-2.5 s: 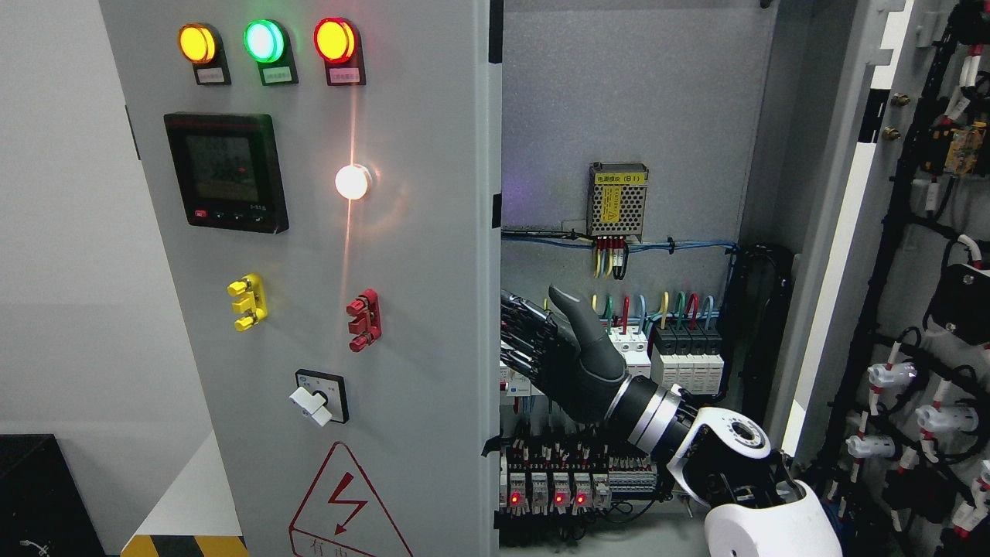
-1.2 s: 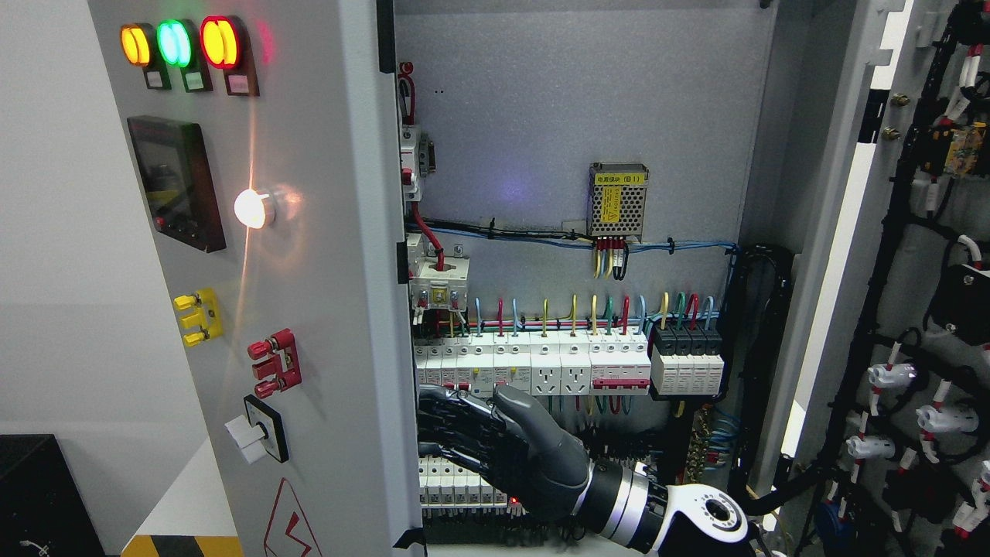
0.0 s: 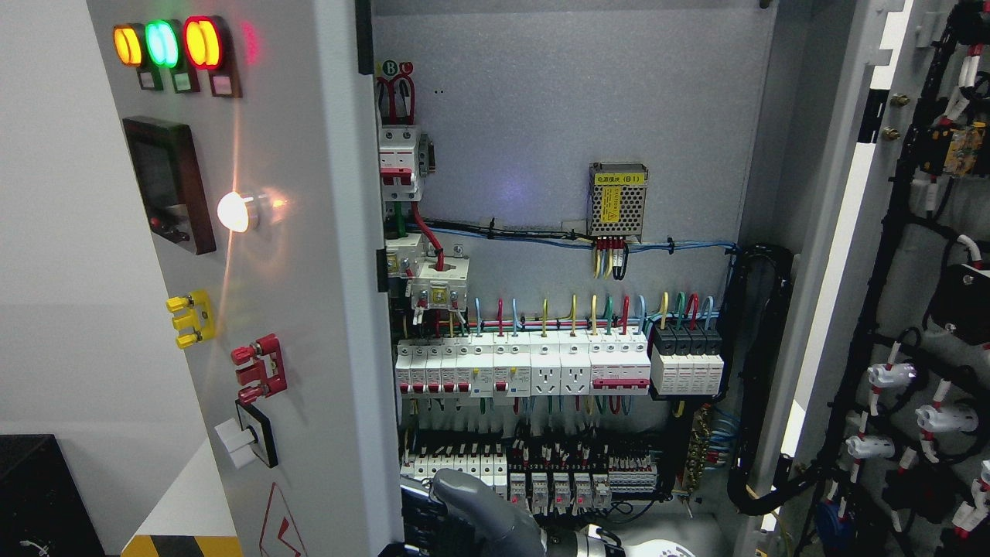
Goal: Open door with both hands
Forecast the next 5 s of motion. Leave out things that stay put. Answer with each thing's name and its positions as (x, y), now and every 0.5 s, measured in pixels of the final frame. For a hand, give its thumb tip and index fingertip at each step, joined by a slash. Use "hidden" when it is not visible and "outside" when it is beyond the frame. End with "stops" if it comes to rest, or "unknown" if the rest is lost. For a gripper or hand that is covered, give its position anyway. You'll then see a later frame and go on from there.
grey cabinet door with indicator lights and meter: (266, 275) (216, 277) (166, 278) (126, 283) (104, 291) (100, 294) stops
right robot hand: (436, 477)/(390, 478) outside outside outside outside outside outside (410, 537)/(297, 548) (522, 528)/(417, 497) (618, 521)/(525, 466) (674, 543)/(587, 475)

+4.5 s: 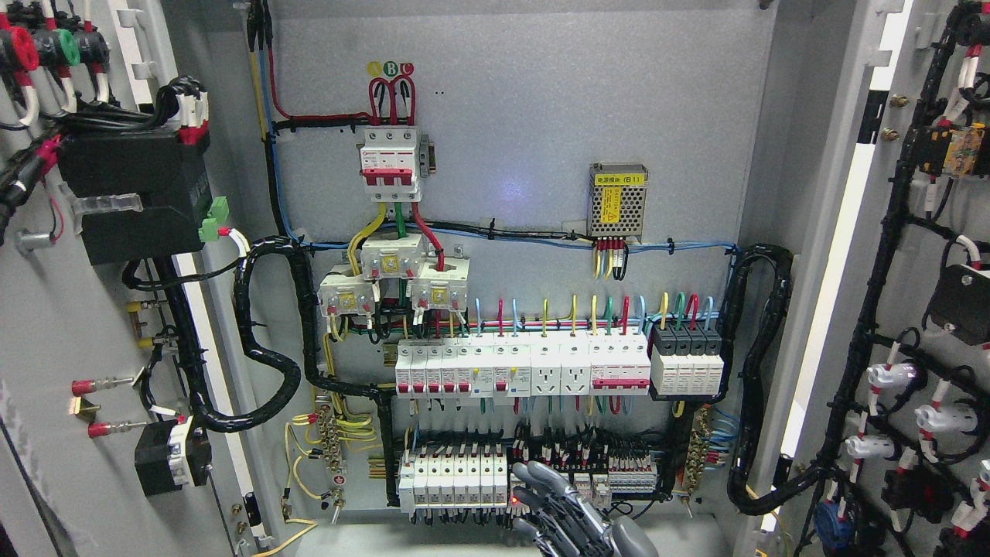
left robot hand: outside outside outside outside outside outside (309, 555)/(306, 546) (269, 555)/(263, 540) (234, 549)/(221, 529) (192, 542)/(177, 523) (147, 543)/(132, 527)
right robot hand: (619, 521)/(526, 466) (674, 543)/(588, 475) (708, 545)/(637, 487) (796, 537)/(717, 474) (849, 534)/(766, 468) (893, 531)/(807, 463) (937, 529)/(847, 458) (984, 534)/(901, 463) (988, 548)/(939, 476) (988, 554)/(970, 486) outside

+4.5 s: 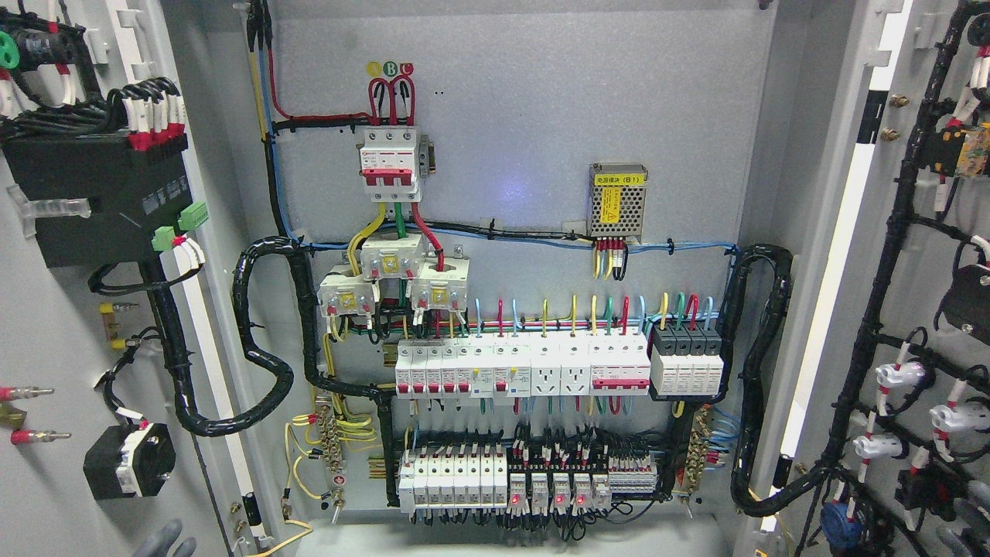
left robot hand: (192, 542)/(176, 523) (147, 543)/(132, 527) (101, 544)/(87, 532) (62, 545)/(48, 536) (46, 548)/(32, 537) (31, 551)/(16, 538) (22, 552)/(6, 538) outside outside outside outside

